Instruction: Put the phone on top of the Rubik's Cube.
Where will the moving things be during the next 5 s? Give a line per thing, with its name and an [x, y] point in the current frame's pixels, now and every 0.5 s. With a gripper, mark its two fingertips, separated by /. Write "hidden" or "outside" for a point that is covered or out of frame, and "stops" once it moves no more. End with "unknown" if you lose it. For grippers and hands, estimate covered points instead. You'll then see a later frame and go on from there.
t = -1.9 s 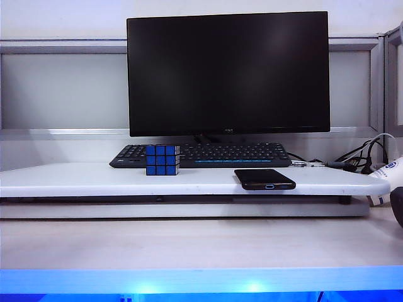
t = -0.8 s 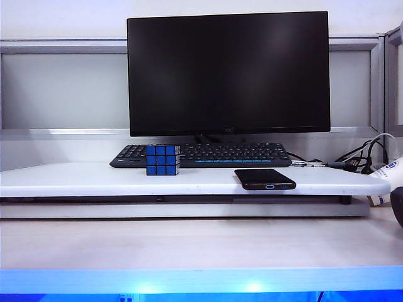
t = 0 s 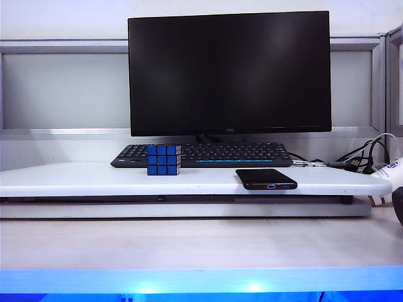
black smartphone: [264, 178] [264, 178] [264, 178] [264, 178] [264, 178] [264, 178] [260, 174] [259, 169] [247, 139] [226, 101] [197, 102]
robot's right gripper: outside [401, 30]/outside [328, 74]/[351, 139] [297, 132]/[322, 187] [288, 151]/[311, 200] [261, 164]/[281, 205] [268, 173]/[270, 176] [268, 168]/[270, 172] [257, 135]/[258, 139] [224, 92]/[225, 96] [201, 92]/[202, 95]

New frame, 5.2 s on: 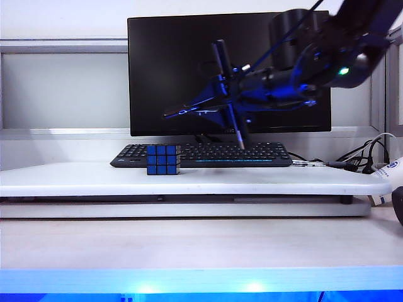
black smartphone: [183, 111] [176, 125] [170, 135] [164, 131] [163, 138] [163, 139] [164, 140] stops
robot's right gripper: [186, 106]/[187, 109] [181, 121]/[182, 124] [173, 136]/[174, 139] [165, 127]/[166, 130] [165, 135]/[166, 138] [163, 131]/[166, 141] [161, 125]/[167, 145] [161, 122]/[172, 156] [181, 123]/[192, 156] [188, 128]/[198, 153] [200, 120]/[211, 145]

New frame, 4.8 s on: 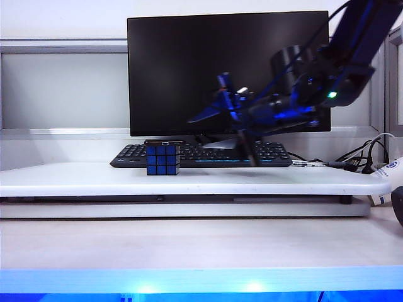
robot's right gripper: [190, 121]/[200, 147] [208, 117]/[221, 138] [233, 141]/[249, 155] [264, 127]/[272, 132] [295, 108]/[296, 108] [325, 116]/[325, 116] [346, 135]/[346, 135] [371, 139]/[372, 139] outside outside outside

